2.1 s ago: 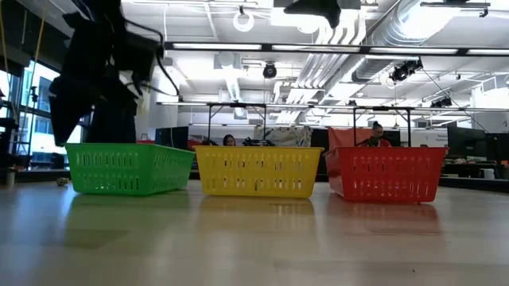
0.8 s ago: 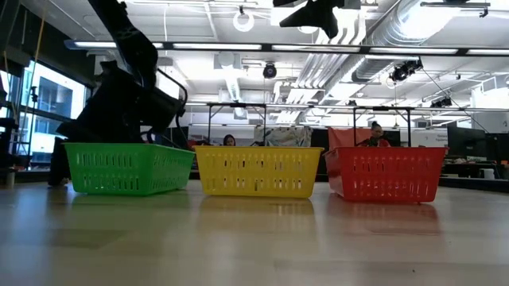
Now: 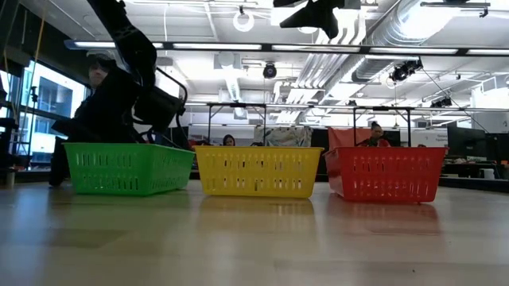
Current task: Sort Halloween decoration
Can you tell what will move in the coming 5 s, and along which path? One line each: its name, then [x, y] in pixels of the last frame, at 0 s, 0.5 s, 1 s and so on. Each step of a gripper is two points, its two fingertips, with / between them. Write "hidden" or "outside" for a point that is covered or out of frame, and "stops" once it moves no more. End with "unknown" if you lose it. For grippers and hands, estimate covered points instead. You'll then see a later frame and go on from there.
robot's left gripper: [54, 183]/[53, 184] [72, 173]/[72, 173] [76, 166]/[76, 166] [86, 155]/[86, 155] [93, 147]/[93, 147] [123, 134]/[122, 134] [137, 149]/[125, 152] [136, 166]/[118, 170] [138, 180]/[120, 184] [124, 184]/[120, 185] [143, 168]/[140, 168]
robot's right gripper: [274, 6]/[280, 25] [274, 6]/[279, 25] [282, 11]/[286, 30] [292, 14]/[295, 34] [296, 19]/[298, 38] [295, 19]/[298, 39] [290, 14]/[294, 34] [289, 17]/[294, 36] stops

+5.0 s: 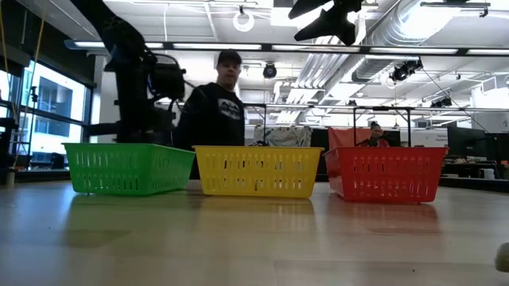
robot's left gripper: [143, 168]/[140, 168] [196, 99]/[195, 100] outside outside [263, 45]/[263, 44] [258, 140]/[258, 139] [251, 141]/[251, 139] [236, 37]/[240, 23] outside outside outside
robot's right gripper: [288, 20]/[295, 39] [282, 8]/[287, 26] outside outside outside outside outside outside outside outside outside

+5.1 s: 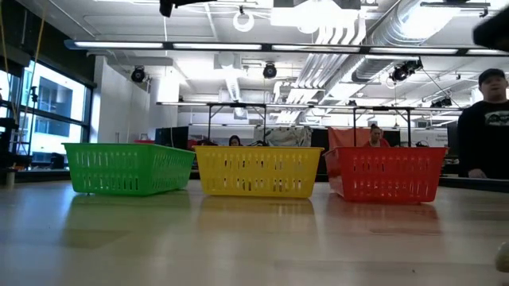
small grey decoration: hidden hidden hidden hidden hidden hidden hidden [460, 75] hidden hidden [252, 118]
robot's right gripper: outside outside outside outside outside outside outside [468, 80]/[461, 83] [289, 18]/[288, 21] [263, 4]/[263, 7] [250, 119]/[251, 120]

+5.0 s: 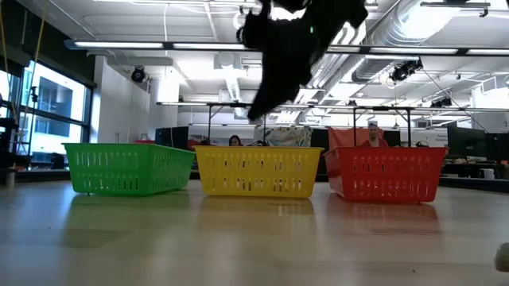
robot's left gripper: outside outside outside outside [210, 0]/outside [211, 25]/[219, 13] [141, 115]/[148, 116] [129, 149]/[132, 150] [121, 165]/[121, 167] [122, 165]/[119, 167] [120, 165]/[117, 167]
robot's right gripper: [250, 119]/[251, 120] [257, 168]/[259, 168] [258, 85]/[259, 90] [291, 2]/[296, 11] [325, 32]/[325, 38] [356, 38]/[356, 46] [326, 41]/[331, 53] [311, 61]/[317, 73] stops

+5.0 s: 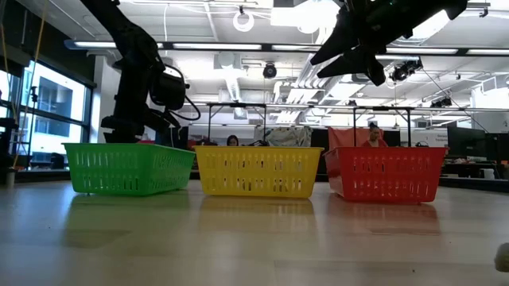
robot's left gripper: [120, 165]/[117, 167] [120, 174]/[116, 177] [123, 178]/[120, 180] [122, 180]/[121, 180] [122, 178]/[122, 179] [132, 165]/[132, 165] [193, 106]/[194, 105] [243, 41]/[243, 37] [270, 93]/[271, 90] [264, 145]/[265, 142] [246, 126]/[245, 119]
robot's right gripper: [311, 65]/[317, 76] [311, 65]/[317, 77] [310, 65]/[317, 77] [310, 65]/[317, 77] [311, 66]/[318, 78] [311, 66]/[318, 78] [312, 68]/[318, 78] [303, 53]/[308, 62] [310, 39]/[315, 48] stops

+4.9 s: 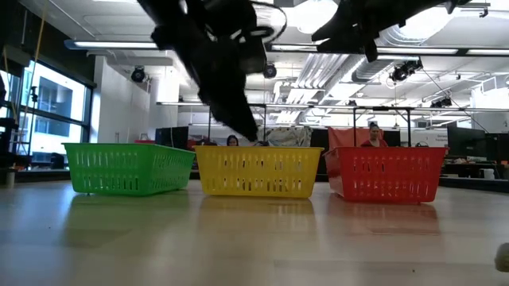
robot's left gripper: [254, 140]/[254, 133] [211, 86]/[217, 80] [200, 85]/[207, 74] [202, 82]/[209, 71] [201, 82]/[209, 72] [200, 85]/[207, 74] [197, 54]/[202, 38] outside outside stops
robot's right gripper: [311, 40]/[316, 49] [342, 95]/[351, 103] [392, 146]/[406, 148] [392, 180]/[406, 181] [397, 189]/[411, 189] [403, 189]/[403, 189] [387, 166]/[387, 166] [316, 89]/[316, 89] [296, 27]/[296, 27] [269, 73]/[269, 74] [268, 165]/[269, 166]

